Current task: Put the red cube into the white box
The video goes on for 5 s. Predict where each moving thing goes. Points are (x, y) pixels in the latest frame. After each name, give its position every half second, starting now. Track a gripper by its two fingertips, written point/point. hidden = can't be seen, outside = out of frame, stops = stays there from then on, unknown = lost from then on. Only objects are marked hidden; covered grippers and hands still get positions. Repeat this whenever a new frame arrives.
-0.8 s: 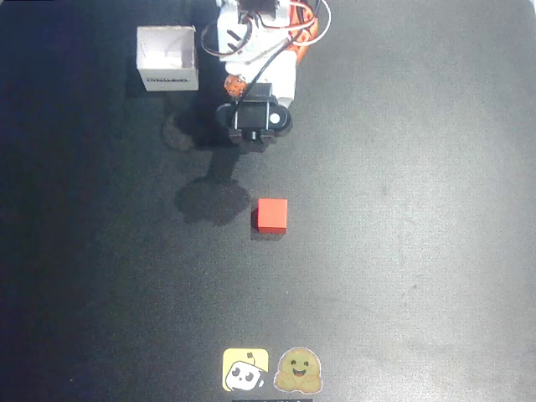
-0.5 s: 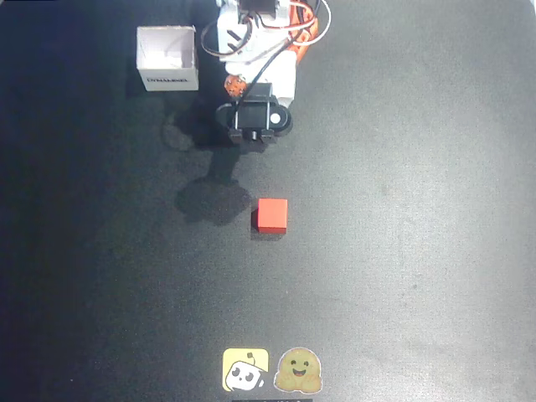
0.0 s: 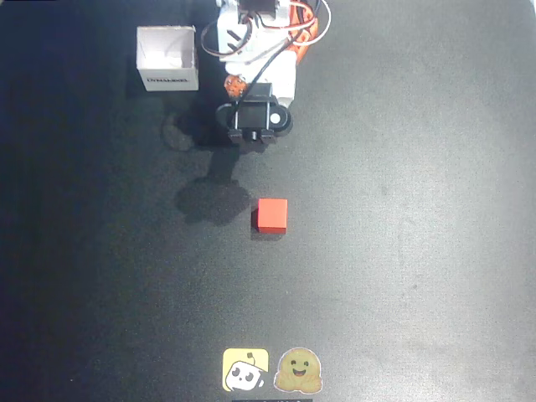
red cube: (272, 215) (272, 215) (272, 215) (272, 215) hidden hidden (275, 215) (262, 182) (245, 140) (158, 72) (153, 41)
gripper: (268, 128)/(266, 128) (270, 135)/(247, 136) (278, 153)/(252, 155) (283, 177)/(256, 179) (290, 183)/(260, 186) (298, 198)/(267, 201) (297, 203)/(279, 204) (293, 200)/(276, 201) (263, 140)/(246, 137) (190, 76)/(177, 65) (181, 52)/(171, 40)

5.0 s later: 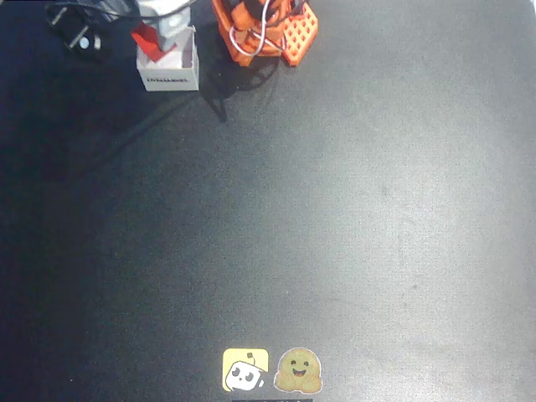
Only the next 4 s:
red cube: (153, 41) (163, 48) (170, 54) (163, 55) stops
gripper: (181, 52)/(171, 40) (179, 39)/(169, 27) (180, 41)/(160, 21) (185, 93)/(185, 93) (280, 158)/(280, 158) (266, 135)/(266, 135) (269, 128)/(269, 128) stops

